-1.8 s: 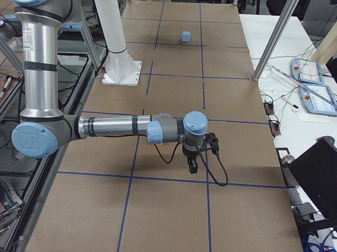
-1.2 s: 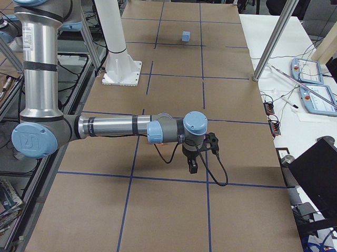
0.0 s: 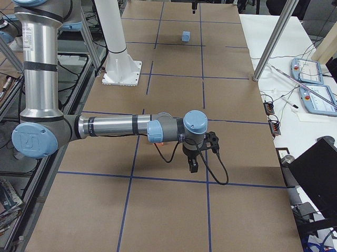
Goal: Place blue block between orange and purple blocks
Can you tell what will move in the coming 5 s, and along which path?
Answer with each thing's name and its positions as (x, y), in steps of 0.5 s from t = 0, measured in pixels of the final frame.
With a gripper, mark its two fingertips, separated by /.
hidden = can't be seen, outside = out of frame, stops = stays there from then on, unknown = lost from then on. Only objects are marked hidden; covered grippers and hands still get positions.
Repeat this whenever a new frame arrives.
light blue block: (186, 36) (186, 36) (186, 36) (186, 38) (187, 47) (187, 56) (185, 66) (183, 72) stops
robot's left gripper: (195, 11)/(193, 14) (191, 28)/(190, 33) (188, 35)/(187, 40) (187, 37)/(186, 42) (191, 41)/(190, 44) (189, 55)/(189, 58) (185, 72)/(185, 75) (185, 70)/(185, 77) (190, 51)/(190, 57) (199, 21)/(197, 27) (194, 1)/(192, 5)
robot's right gripper: (188, 152)/(192, 170) (188, 152)/(192, 170) (188, 153)/(192, 170) (188, 153)/(192, 170) (188, 153)/(192, 170) (188, 153)/(192, 170) (188, 153)/(191, 171) (187, 154)/(191, 171) (188, 153)/(191, 171) (190, 151)/(194, 168) (199, 137)/(203, 154)

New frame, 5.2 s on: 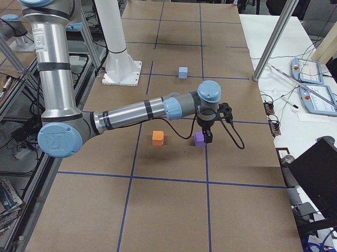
light blue block: (183, 72) (183, 72) (183, 72) (183, 72) (183, 72) (184, 72) (186, 77) (189, 96) (189, 113) (184, 127) (180, 139)
robot's right gripper: (202, 125)/(206, 141) (201, 93)/(205, 106) (193, 70)/(195, 80) (189, 63)/(189, 72) (185, 68)/(185, 76) (183, 72)/(183, 78) (187, 73)/(187, 77) (192, 88)/(192, 93) (189, 117)/(190, 123) (182, 133)/(181, 140) (181, 129)/(181, 142)

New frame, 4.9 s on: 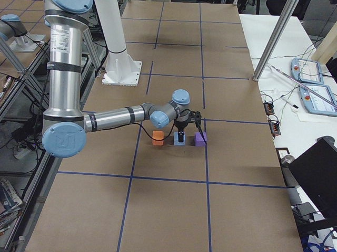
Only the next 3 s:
robot's right gripper: (181, 130)/(181, 142) (186, 129)/(186, 143) (188, 145)/(191, 161) (183, 154)/(186, 173) stops

